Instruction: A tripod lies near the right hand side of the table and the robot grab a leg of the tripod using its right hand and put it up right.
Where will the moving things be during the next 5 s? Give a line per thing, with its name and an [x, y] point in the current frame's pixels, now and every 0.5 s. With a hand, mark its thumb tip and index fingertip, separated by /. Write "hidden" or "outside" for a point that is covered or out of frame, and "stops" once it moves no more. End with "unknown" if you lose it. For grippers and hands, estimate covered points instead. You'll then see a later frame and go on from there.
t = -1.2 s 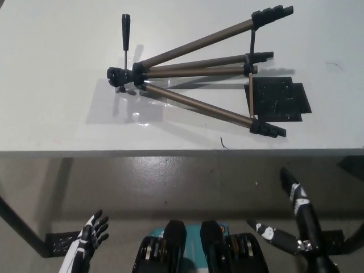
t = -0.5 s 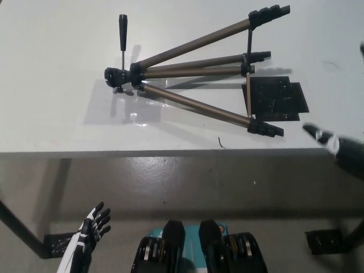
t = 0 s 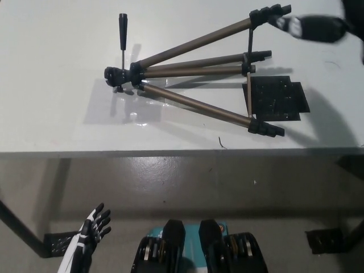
bronze and black tripod: [201, 71] [201, 71] [206, 70] [210, 73] [208, 68] [205, 38] [207, 17] [210, 27] [210, 34] [204, 38] [201, 40]
left robot hand: [88, 221]/[102, 204] [86, 226]/[101, 210] [83, 234]/[98, 218] [83, 234]/[98, 218] [83, 235]/[99, 219] [85, 240]/[99, 224] [86, 248]/[101, 232] [87, 255]/[102, 241] [88, 260]/[103, 244] stops
right robot hand: [270, 20]/[330, 0] [216, 24]/[239, 0] [209, 41]/[195, 22] [229, 51]/[223, 38] [229, 48]/[222, 27] [229, 23]/[226, 5] [234, 15]/[237, 10] [229, 51]/[232, 35] [233, 61]/[242, 45] [221, 65]/[246, 38] [210, 54]/[257, 17]

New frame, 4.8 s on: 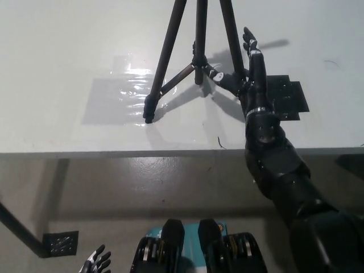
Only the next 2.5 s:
left robot hand: [88, 262]/[104, 246] [89, 260]/[104, 245] [89, 258]/[104, 243] [89, 249]/[103, 234] [86, 240]/[101, 223] [86, 233]/[101, 216]
right robot hand: [205, 68]/[246, 28] [217, 32]/[274, 0] [257, 57]/[317, 20] [273, 173]/[330, 118] [254, 236]/[292, 186] [249, 241]/[282, 190]

